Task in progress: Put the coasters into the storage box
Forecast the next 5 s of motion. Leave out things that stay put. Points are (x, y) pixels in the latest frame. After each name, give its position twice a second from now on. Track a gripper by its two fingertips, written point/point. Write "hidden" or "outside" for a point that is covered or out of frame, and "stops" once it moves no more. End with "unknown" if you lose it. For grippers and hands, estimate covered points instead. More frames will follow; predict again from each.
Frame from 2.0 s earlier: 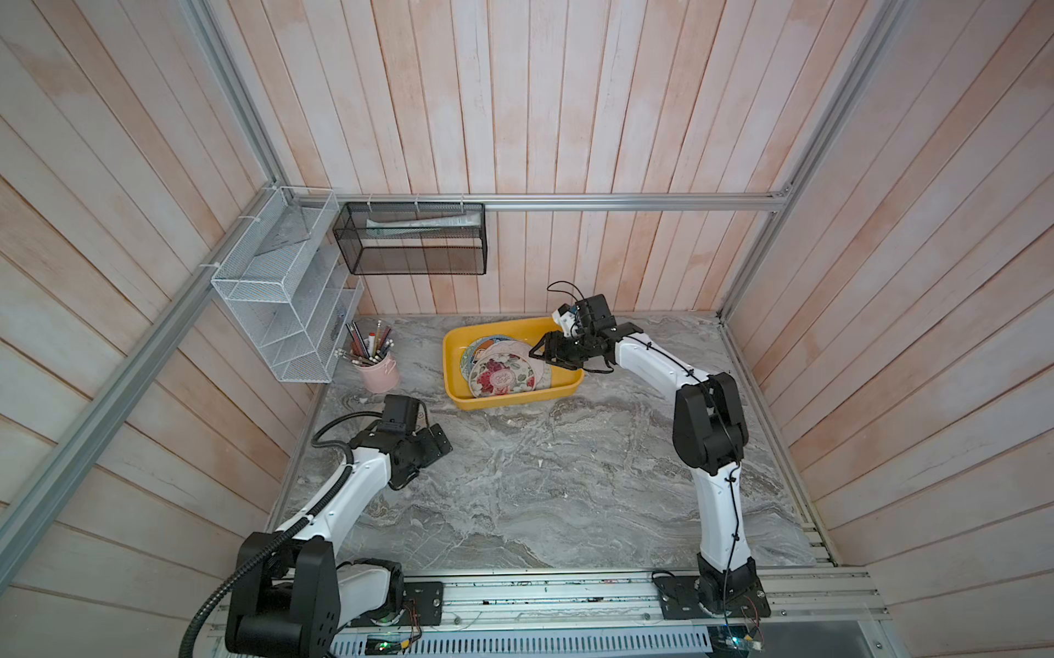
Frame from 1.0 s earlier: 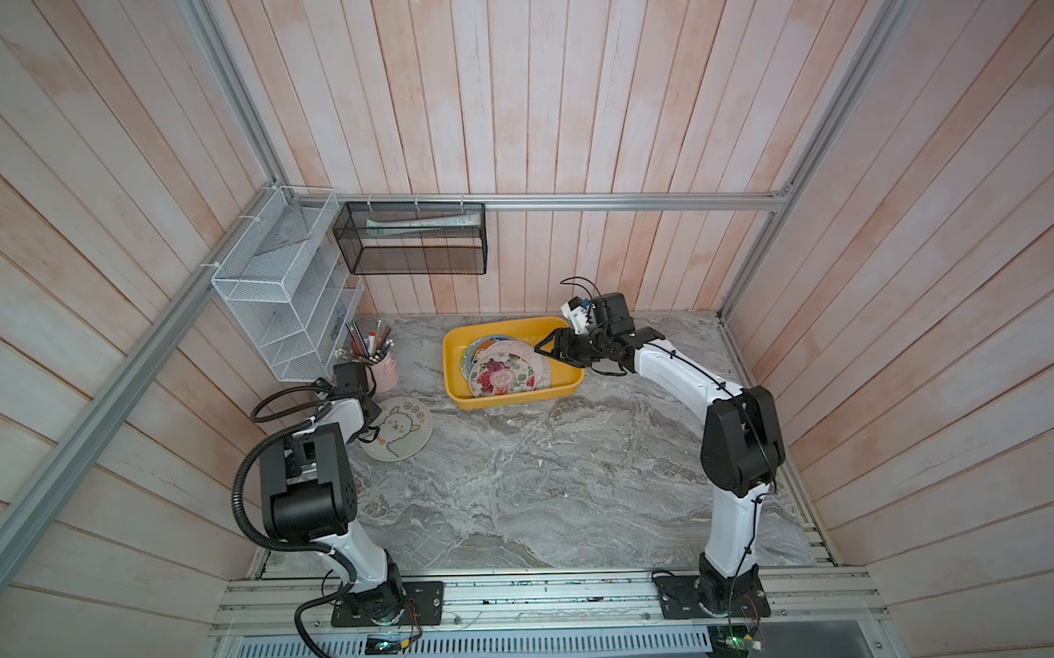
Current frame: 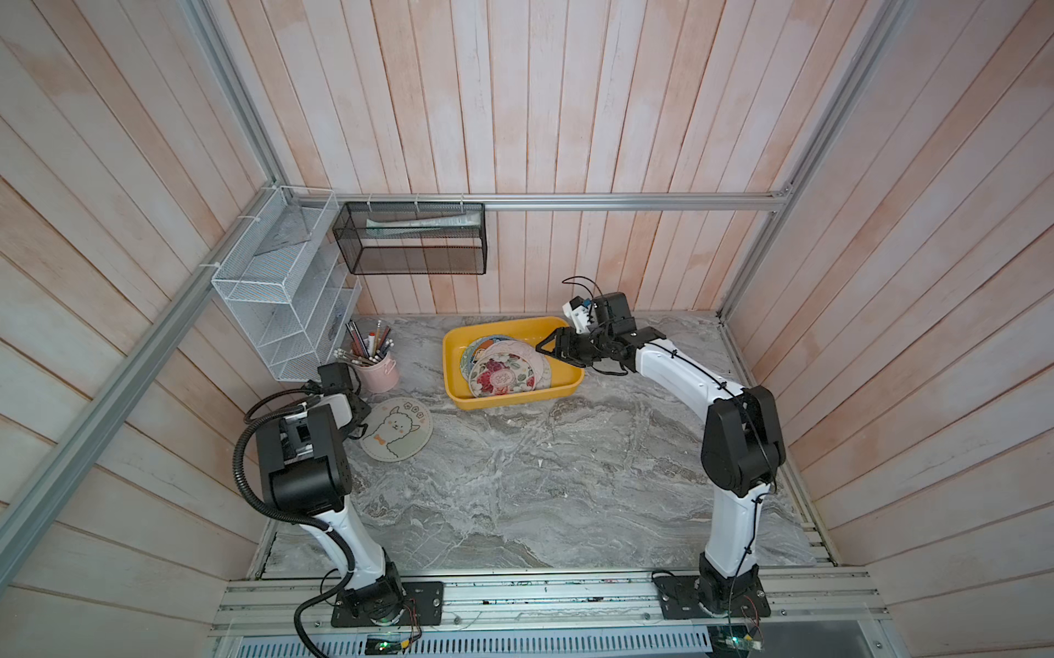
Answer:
round beige cartoon coaster: (397, 428) (397, 428) (407, 427) (428, 428) (438, 434) (437, 434) (439, 436) (468, 445) (485, 449) stops
robot's left gripper: (341, 430)/(357, 413) (349, 432)/(367, 416) (381, 425)/(403, 414) (405, 437)/(427, 428) (407, 443)/(434, 433) (413, 406)/(427, 401) (411, 406)/(423, 402) (433, 445)/(446, 442) (444, 469)/(463, 463) (438, 456)/(459, 448) (453, 450)/(471, 444)
robot's right gripper: (536, 348)/(551, 354) (540, 344)/(555, 351) (541, 346)/(555, 353) (541, 346)/(555, 353) (541, 347)/(555, 353) (541, 345)/(556, 352) (542, 344)/(557, 350) (544, 349)/(558, 355) (524, 380)/(539, 385) (515, 434)/(533, 437) (514, 444)/(531, 447)

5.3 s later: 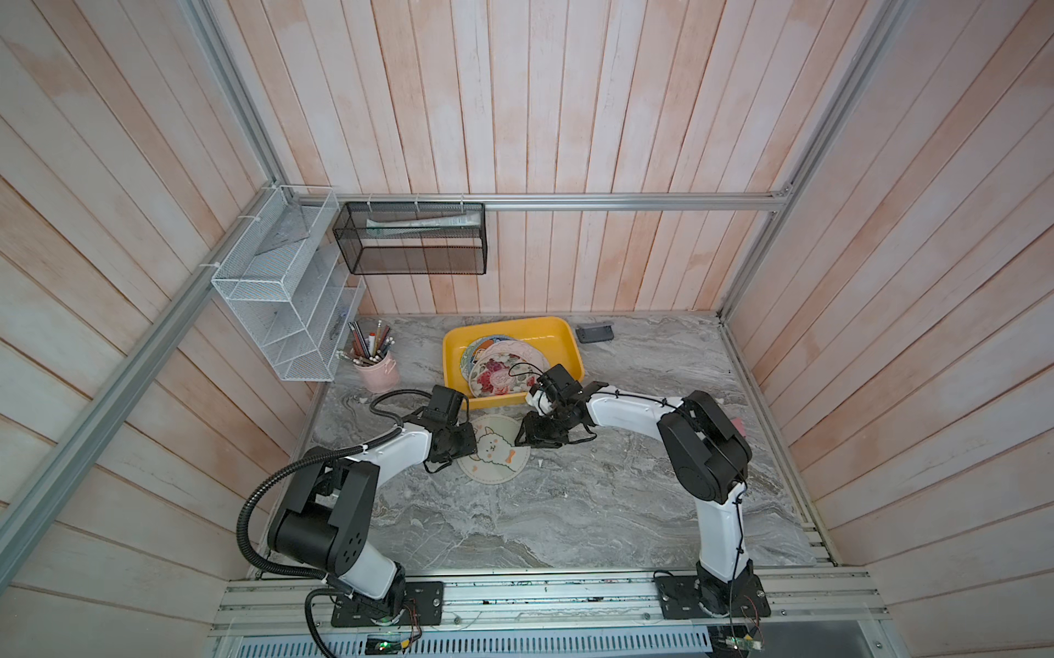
round beige cartoon coaster: (492, 449) (492, 449) (493, 449) (494, 417) (504, 369) (524, 361) (512, 369) stops
robot's left gripper: (458, 450)/(476, 445) (462, 451)/(474, 447) (470, 457)/(471, 457) (479, 402)/(480, 402) (506, 341)/(507, 341) (519, 342)/(520, 342) (473, 369)/(494, 365) (457, 364)/(489, 360) (405, 394)/(444, 385) (382, 395)/(423, 390) (375, 399)/(416, 393)
robot's right gripper: (515, 444)/(530, 446) (517, 444)/(529, 446) (517, 445)/(529, 446) (532, 439)/(546, 444) (539, 431)/(553, 436) (546, 425)/(560, 431) (548, 424)/(562, 431) (562, 411)/(582, 419) (602, 378)/(634, 383) (652, 382)/(692, 384) (665, 400)/(705, 402)

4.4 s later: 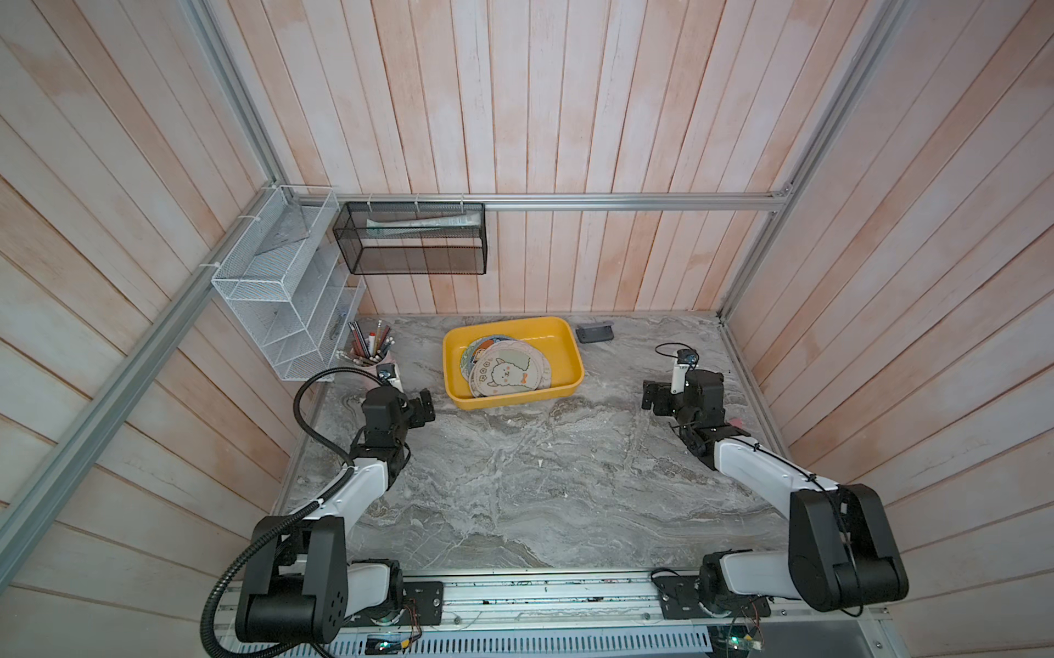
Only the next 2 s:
robot's right gripper: (646, 382)/(685, 384) (664, 400)/(704, 402) (671, 397)/(711, 400) stops

